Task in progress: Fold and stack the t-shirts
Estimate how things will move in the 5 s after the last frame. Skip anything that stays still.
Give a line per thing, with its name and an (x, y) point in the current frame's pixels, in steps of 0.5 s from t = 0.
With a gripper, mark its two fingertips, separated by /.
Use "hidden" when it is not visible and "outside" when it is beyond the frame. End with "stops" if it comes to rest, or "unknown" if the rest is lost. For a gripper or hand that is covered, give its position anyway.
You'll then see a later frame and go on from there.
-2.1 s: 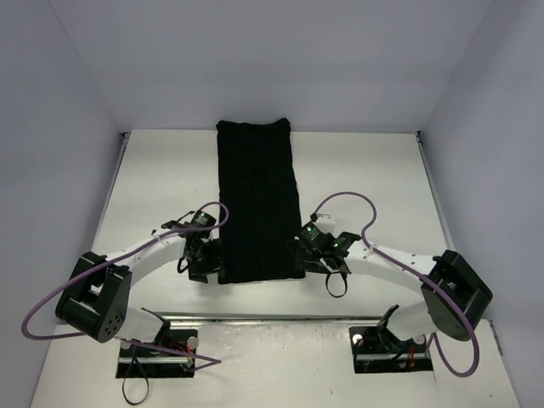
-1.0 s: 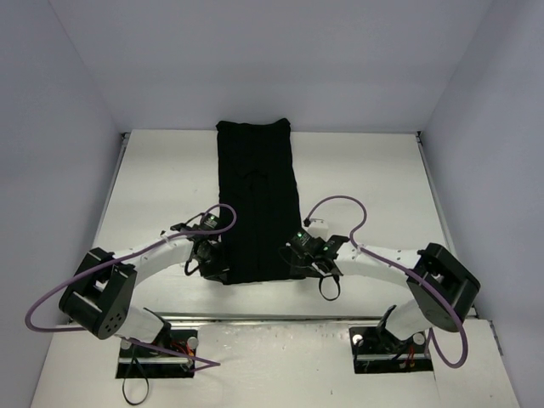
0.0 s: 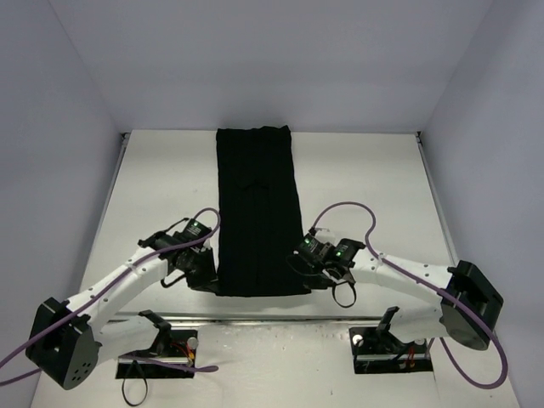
black t-shirt: (258, 214) (258, 190) (257, 184) (257, 182) (257, 181) (257, 182) (257, 182) (265, 190) stops
left gripper: (217, 292)/(219, 290) (217, 232)/(219, 229) (217, 196)/(220, 193) (218, 191)/(221, 188) (214, 189)/(222, 186) (207, 188)/(223, 185) (214, 217)/(230, 214) (221, 234)/(229, 232) (221, 219)/(235, 214) (237, 199)/(249, 194) (230, 209)/(245, 203)
right gripper: (305, 287)/(303, 284) (303, 225)/(300, 223) (295, 191)/(292, 189) (292, 182)/(290, 179) (295, 175)/(289, 173) (300, 168)/(290, 167) (300, 216)/(289, 215) (306, 233)/(301, 230) (311, 213)/(300, 210) (301, 184)/(290, 180) (311, 201)/(300, 197)

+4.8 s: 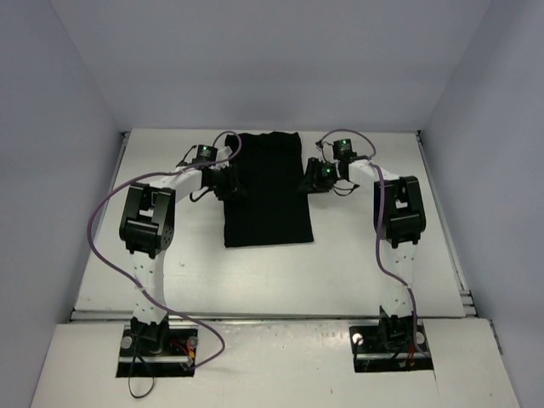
black t-shirt: (267, 190) (267, 192) (267, 191) (267, 190) (266, 192) (262, 209) (259, 213) (257, 204) (256, 196) stops
left gripper: (235, 201)/(248, 196) (219, 224)/(240, 219) (211, 241)/(235, 236) (214, 246)/(234, 242) (223, 247)/(233, 244) (224, 264)/(227, 262) (217, 244)/(220, 241) (212, 201)/(216, 199) (212, 179)/(216, 176) (212, 177)/(218, 172) (196, 155)/(213, 149)
right gripper: (306, 193)/(298, 190) (320, 216)/(305, 213) (326, 235)/(309, 231) (319, 242)/(306, 238) (311, 243)/(303, 239) (308, 261)/(305, 258) (305, 238)/(302, 236) (300, 192)/(296, 189) (298, 170)/(294, 167) (298, 167)/(291, 164) (310, 148)/(298, 146)

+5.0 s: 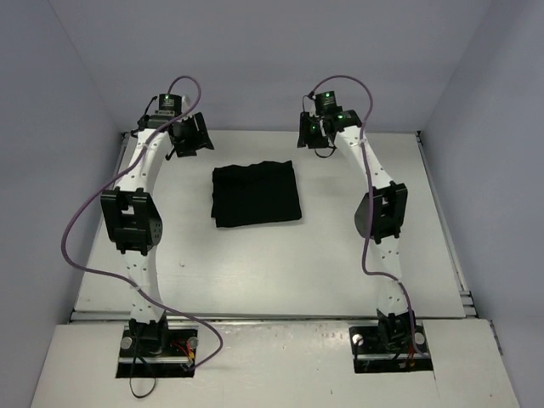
black t-shirt: (256, 195) (254, 192) (250, 189) (246, 185) (246, 185) (259, 214) (268, 238) stops
left gripper: (196, 155)/(213, 149) (214, 169)/(229, 164) (221, 176)/(236, 170) (212, 170)/(233, 162) (227, 196)/(243, 193) (246, 230)/(258, 228) (257, 256)/(267, 255) (145, 216)/(184, 215) (66, 212)/(127, 207) (50, 229)/(117, 220) (56, 226)/(121, 218)
right gripper: (310, 148)/(298, 146) (297, 165)/(285, 163) (296, 171)/(285, 169) (304, 153)/(292, 151) (278, 192)/(268, 190) (299, 222)/(289, 218) (323, 236)/(309, 234) (408, 199)/(370, 191) (459, 188)/(406, 175) (465, 199)/(409, 185) (464, 201)/(408, 187)

